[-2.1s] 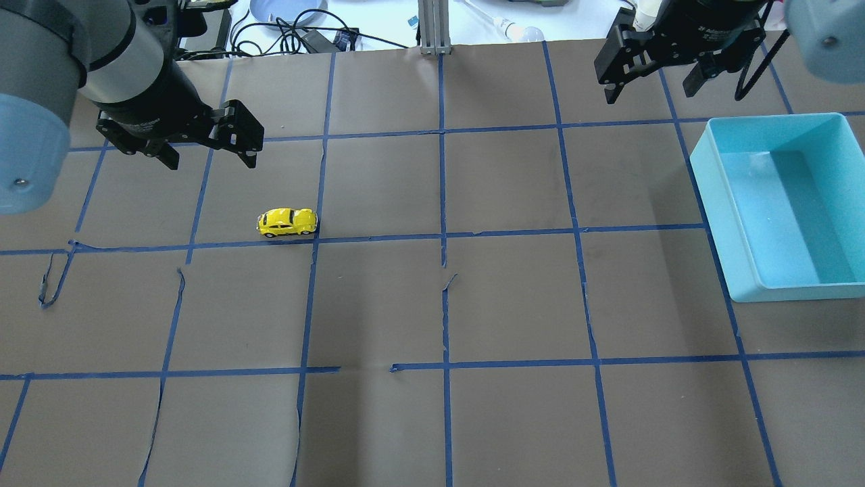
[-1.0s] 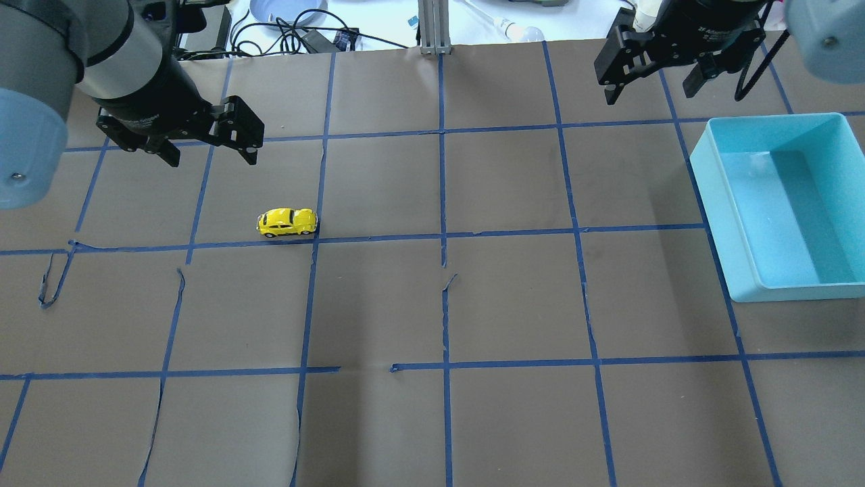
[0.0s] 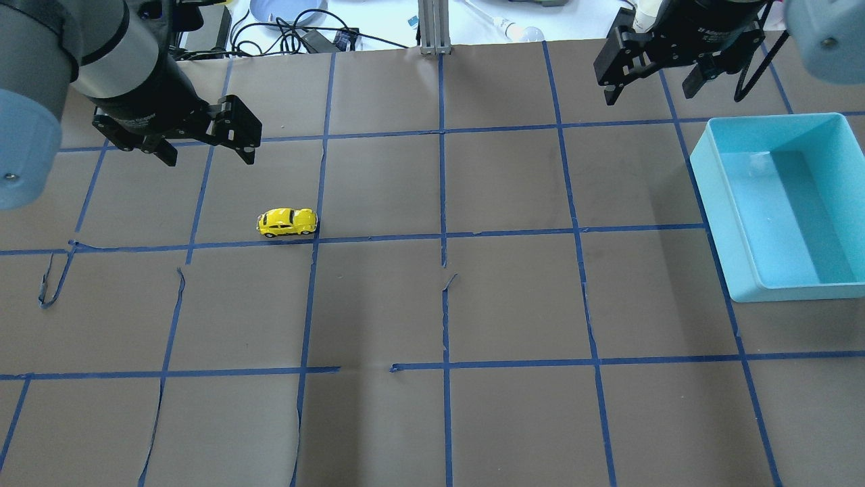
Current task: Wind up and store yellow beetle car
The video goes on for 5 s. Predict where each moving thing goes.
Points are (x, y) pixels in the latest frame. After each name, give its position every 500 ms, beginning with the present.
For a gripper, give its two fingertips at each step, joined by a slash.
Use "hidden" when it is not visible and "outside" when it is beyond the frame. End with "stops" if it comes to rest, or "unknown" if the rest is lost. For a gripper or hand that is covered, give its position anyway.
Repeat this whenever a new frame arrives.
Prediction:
robot's left gripper: (179, 160)/(250, 158) (184, 157)/(253, 158) (185, 154)/(254, 154) (182, 153)/(252, 154) (183, 151)/(251, 154) (177, 152)/(237, 166) (213, 162)/(257, 185) (236, 167)/(265, 200) (253, 178)/(265, 219) (270, 187)/(272, 229) (279, 194)/(276, 235)

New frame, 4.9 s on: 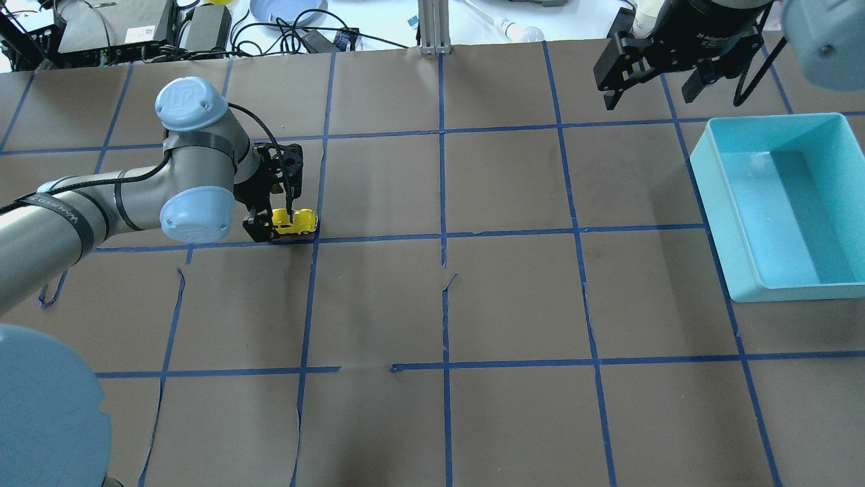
yellow toy beetle car: (288, 222) (288, 222) (288, 222) (288, 222) (284, 223) (270, 225) (246, 229) (224, 232) (218, 234) (249, 231) (428, 221)
robot's left gripper: (277, 193)/(275, 235) (284, 195)/(282, 236) (285, 200)/(283, 238) (285, 209)/(284, 233) (282, 212)/(281, 231) (265, 214)/(263, 234) (244, 220)/(241, 240) (219, 223)/(215, 243) (207, 218)/(202, 247) (211, 209)/(204, 248) (214, 205)/(208, 244)

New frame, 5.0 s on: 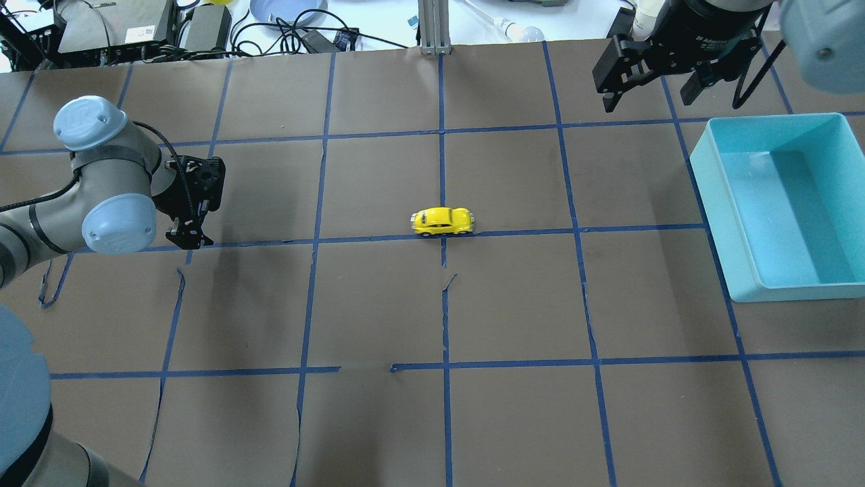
yellow toy beetle car: (442, 221) (562, 217) (644, 214) (673, 212) (673, 212) (673, 212) (673, 212) (673, 212) (673, 212) (673, 214) (671, 177)
robot's left gripper: (215, 204)/(209, 242) (239, 175)/(247, 210) (240, 149)/(268, 175) (236, 140)/(286, 155) (219, 144)/(280, 150) (202, 150)/(269, 150) (189, 148)/(257, 144) stops
robot's right gripper: (610, 105)/(682, 99) (610, 106)/(682, 99) (610, 106)/(682, 99) (610, 108)/(681, 97) (624, 123)/(679, 92) (654, 172)/(685, 133) (676, 213)/(683, 167) (687, 228)/(676, 185) (683, 233)/(671, 193) (679, 221)/(673, 200) (674, 191)/(668, 169)

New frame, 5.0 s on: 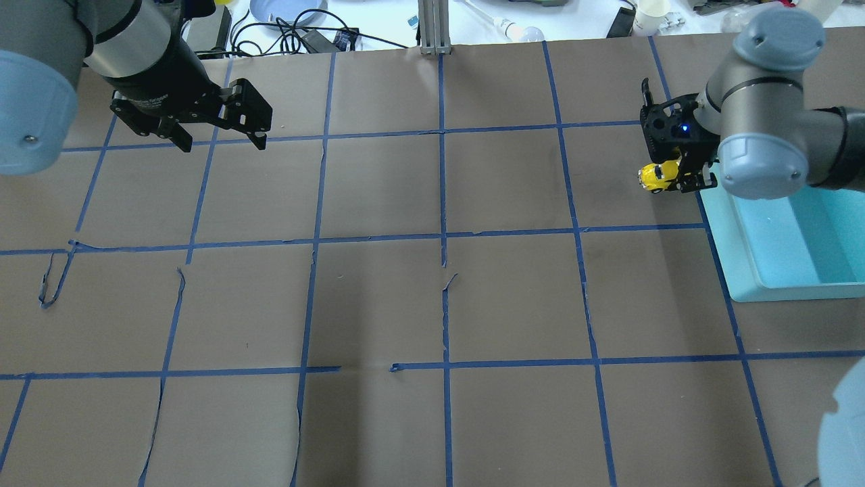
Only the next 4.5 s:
yellow toy beetle car: (670, 174) (725, 159) (755, 167) (768, 190) (781, 213) (787, 225) stops
robot's right gripper: (675, 188)/(669, 166) (736, 164)/(729, 141) (816, 190)/(807, 167) (809, 225)/(801, 204) (803, 235)/(792, 206) (825, 209)/(810, 159) (849, 169)/(842, 110) (771, 132)/(796, 75) (628, 137)/(687, 99) (590, 122)/(665, 111)

